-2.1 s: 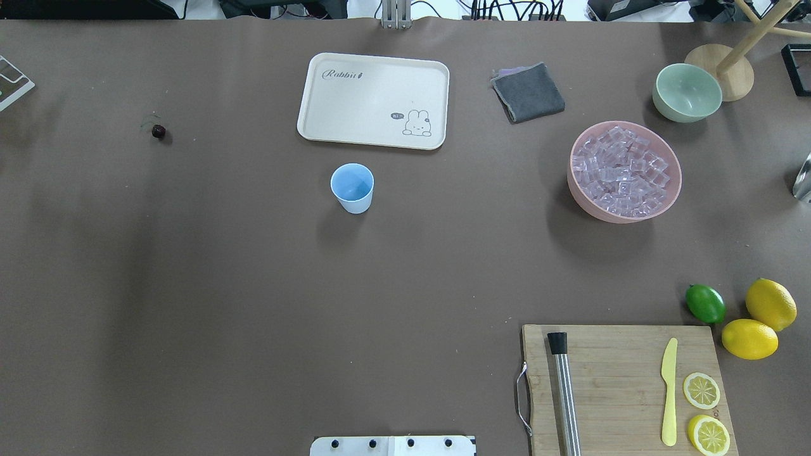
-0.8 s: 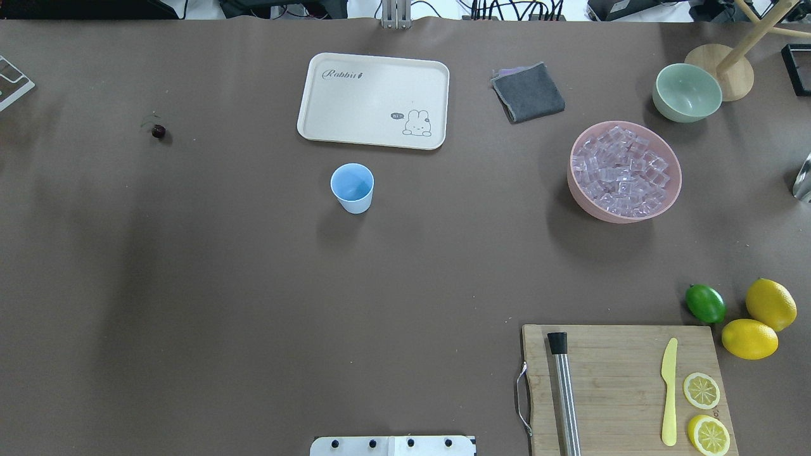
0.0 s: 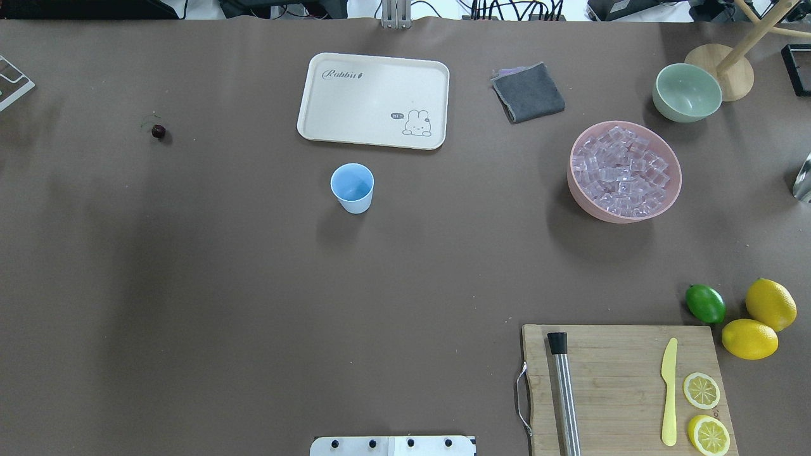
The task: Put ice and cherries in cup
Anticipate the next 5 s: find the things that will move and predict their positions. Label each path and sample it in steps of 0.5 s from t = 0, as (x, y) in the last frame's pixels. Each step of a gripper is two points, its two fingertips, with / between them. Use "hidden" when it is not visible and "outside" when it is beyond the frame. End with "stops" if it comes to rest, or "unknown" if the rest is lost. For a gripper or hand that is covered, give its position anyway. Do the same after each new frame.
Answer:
robot's right gripper: outside outside outside outside outside (726, 98)/(779, 93) (638, 131)/(689, 128) (597, 133)/(646, 136) (590, 132)/(638, 134) (590, 134)/(636, 136) (598, 136)/(628, 138)

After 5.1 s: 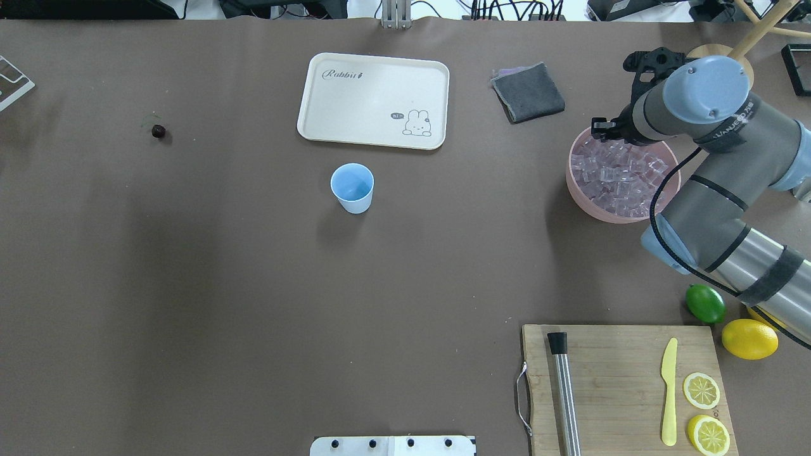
clear ice cube: (599, 136) (601, 134) (599, 119) (577, 100) (504, 106) (436, 144) (391, 164) (358, 166) (341, 171) (332, 181) hidden
robot's right gripper: (601, 137)/(626, 138) (607, 137)/(621, 138) (606, 122)/(620, 122) (580, 98)/(595, 98) (505, 107)/(520, 106) (441, 139)/(457, 137) (401, 151)/(417, 149) (375, 152)/(391, 149) (359, 156)/(373, 153) (347, 167)/(361, 164) (340, 177)/(362, 172)

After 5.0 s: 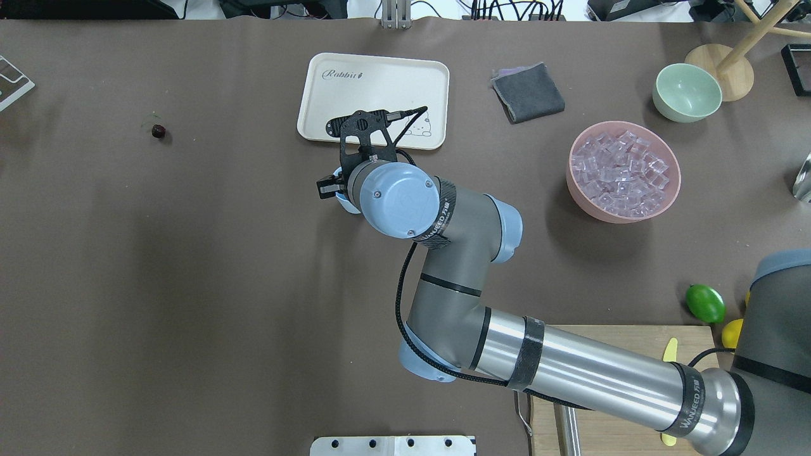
clear ice cube: (615, 194) (615, 194) (615, 194) (615, 194) (615, 194) (615, 194) (615, 194) (613, 194) (610, 195) (612, 189) (625, 172)
robot's right gripper: (341, 177)/(361, 172) (327, 169)/(377, 159) (394, 132)/(443, 125) (530, 109)/(579, 106) (605, 127)/(654, 126) (621, 166)/(666, 164) (607, 184)/(642, 181) (608, 189)/(642, 186) (609, 190)/(635, 188) (607, 188)/(618, 187) (620, 166)/(631, 165)

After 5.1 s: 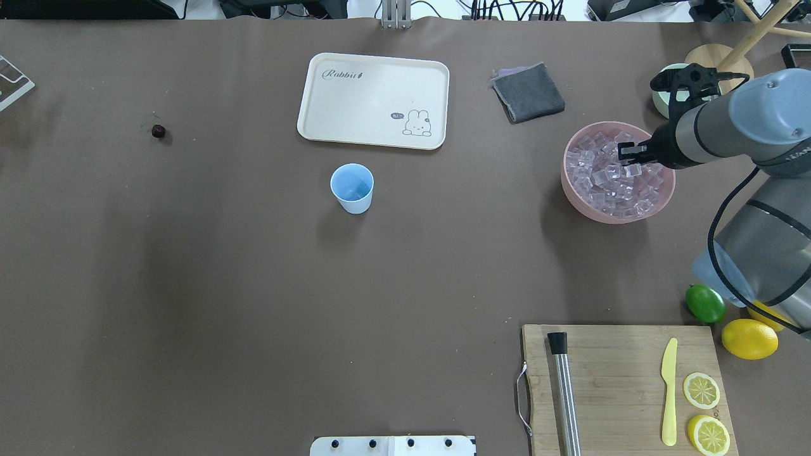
clear ice cube: (627, 168) (588, 123) (533, 99) (452, 119) (385, 139) (354, 156) (341, 174) (336, 187) (343, 191) (352, 190) (352, 189)
robot's left gripper: outside outside outside outside outside outside outside/(6, 97) outside/(8, 95) outside/(19, 83) (6, 46)/(50, 62) (62, 45)/(104, 59)
robot's right gripper: (623, 161)/(635, 160) (604, 116)/(616, 115) (522, 87)/(534, 87) (444, 106)/(456, 105) (392, 124)/(405, 122) (358, 138)/(370, 136) (347, 160)/(359, 157) (344, 173)/(355, 171) (332, 179)/(361, 172) (352, 152)/(399, 143) (500, 88)/(545, 84)

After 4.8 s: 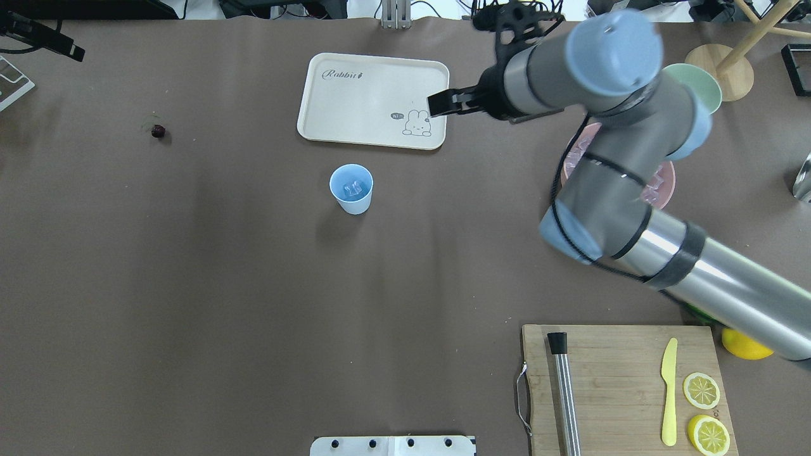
dark red cherry: (158, 130) (158, 130) (158, 130) (158, 130) (158, 130) (158, 130) (158, 130) (158, 130) (163, 122) (181, 91) (202, 63)
robot's left gripper: (40, 40)/(82, 56) (90, 52)/(130, 66) (110, 67)/(150, 81) (112, 85)/(153, 95) (120, 106)/(160, 115) (137, 119)/(176, 129) (140, 126)/(173, 134) (145, 125)/(171, 131) (155, 126)/(161, 128) (158, 88)/(165, 89) (202, 59)/(207, 59)
robot's right gripper: (437, 110)/(483, 105) (606, 79)/(650, 74) (712, 94)/(756, 84) (758, 97)/(805, 84) (766, 101)/outside (770, 101)/outside (774, 103)/outside (781, 105)/outside (790, 104)/outside (800, 107)/outside (799, 110)/outside

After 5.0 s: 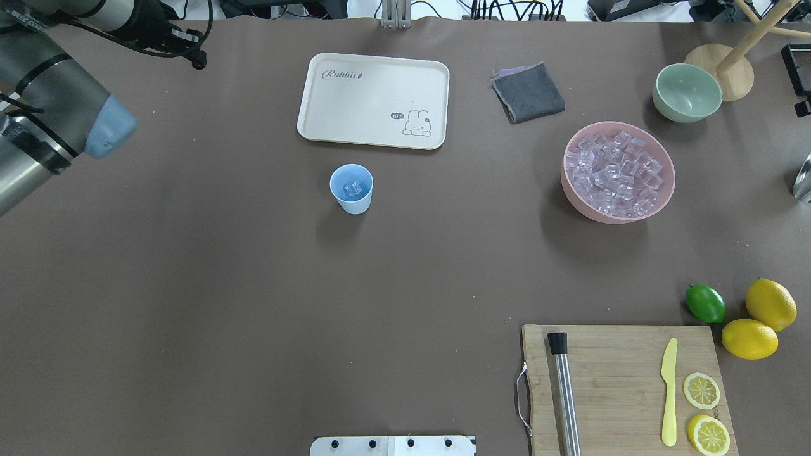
dark red cherry: (198, 62) (273, 91) (327, 136) (346, 166) (345, 185) (345, 193) stops
robot's left gripper: (199, 59)/(204, 60) (272, 84)/(277, 85) (335, 136)/(339, 137) (345, 164)/(349, 166) (340, 172)/(346, 174) (321, 155)/(357, 167) (258, 113)/(298, 123) (136, 66)/(180, 76) (25, 52)/(72, 58) outside/(3, 52) outside
robot's right gripper: (799, 110)/outside (798, 111)/outside (801, 119)/outside outside outside outside outside outside outside outside (807, 99)/outside

